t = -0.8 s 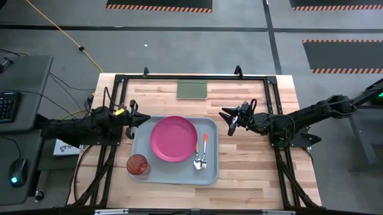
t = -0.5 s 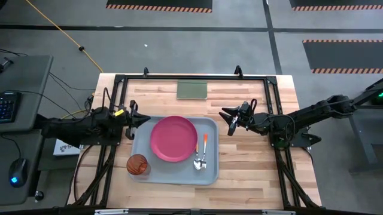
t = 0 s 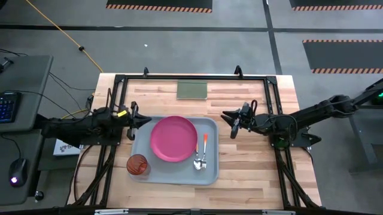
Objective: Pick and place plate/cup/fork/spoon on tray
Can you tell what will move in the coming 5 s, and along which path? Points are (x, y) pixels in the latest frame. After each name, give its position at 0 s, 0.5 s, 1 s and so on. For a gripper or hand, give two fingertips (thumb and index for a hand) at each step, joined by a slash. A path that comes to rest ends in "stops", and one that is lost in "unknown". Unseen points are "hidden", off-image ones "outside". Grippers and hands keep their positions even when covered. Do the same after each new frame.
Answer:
robot's right gripper: (220, 115)/(222, 112) (233, 113)/(233, 113) (244, 111)/(244, 111) (241, 118)/(241, 118) (240, 124)/(240, 124) stops

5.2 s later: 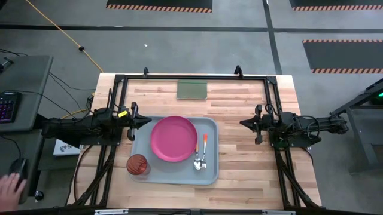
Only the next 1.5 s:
human hand: (0, 186)/(6, 176) (3, 178)/(11, 166) (4, 173)/(14, 161) (5, 173)/(14, 161)

